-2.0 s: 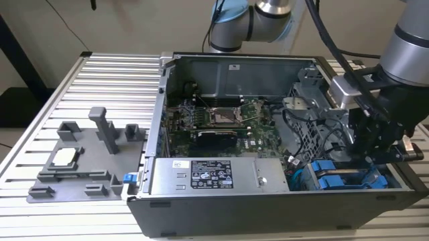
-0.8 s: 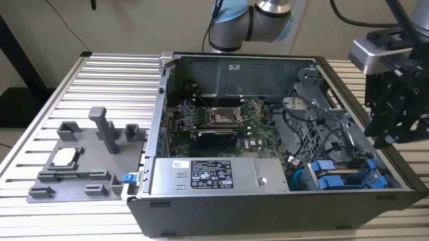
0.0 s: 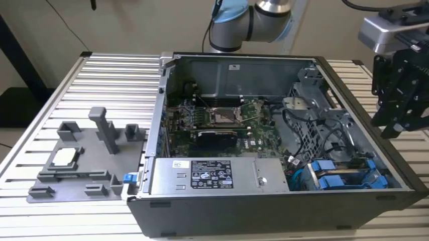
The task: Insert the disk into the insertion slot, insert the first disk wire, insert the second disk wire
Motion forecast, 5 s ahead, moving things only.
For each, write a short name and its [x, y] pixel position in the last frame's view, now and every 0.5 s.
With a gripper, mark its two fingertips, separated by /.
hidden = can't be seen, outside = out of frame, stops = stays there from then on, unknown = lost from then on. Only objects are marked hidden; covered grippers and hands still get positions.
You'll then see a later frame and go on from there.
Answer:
gripper: [378, 125]/[388, 136] [372, 125]/[382, 136] [366, 123]/[375, 134] [358, 117]/[366, 128] [351, 113]/[358, 124] [339, 113]/[346, 124] [328, 112]/[334, 123] [321, 113]/[327, 123] [317, 114]/[323, 124] stops

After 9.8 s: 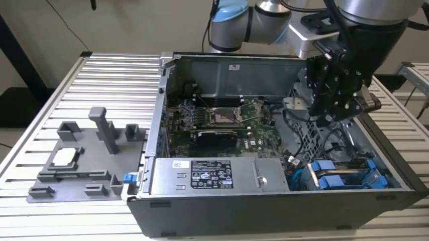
black disk wire: [297, 121] [297, 121] [297, 121] [297, 121] [297, 121] [298, 122] [299, 123] [300, 123] [302, 124] [304, 125] [307, 127]
gripper: [314, 115]/[322, 125] [313, 117]/[320, 127] [314, 119]/[319, 125] [315, 121]/[317, 123] [316, 121]/[317, 123] [317, 122]/[319, 124] [319, 122]/[323, 128] [318, 124]/[322, 129] [320, 126]/[321, 128] [325, 129]/[327, 131] [330, 134]/[332, 137]

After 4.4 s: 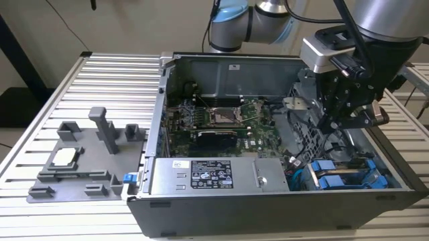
black disk wire: [304, 125] [306, 126] [309, 128] [312, 129] [314, 130] [316, 131] [317, 132] [319, 133] stops
gripper: [323, 128]/[325, 131] [329, 133]/[331, 136] [333, 139]/[336, 142] [338, 143]/[340, 146] [338, 146]/[340, 148] [340, 149]/[343, 151] [343, 152]/[345, 155] stops

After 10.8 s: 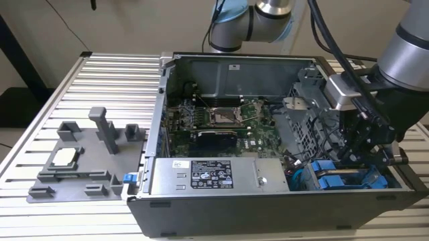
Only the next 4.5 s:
gripper: [344, 159]/[346, 162] [344, 160]/[345, 163] [343, 159]/[346, 164] [344, 156]/[349, 162] [345, 155]/[350, 161] [345, 155]/[350, 162] [345, 155]/[350, 162] [345, 156]/[347, 160] [343, 156]/[344, 158] [347, 150]/[347, 150]

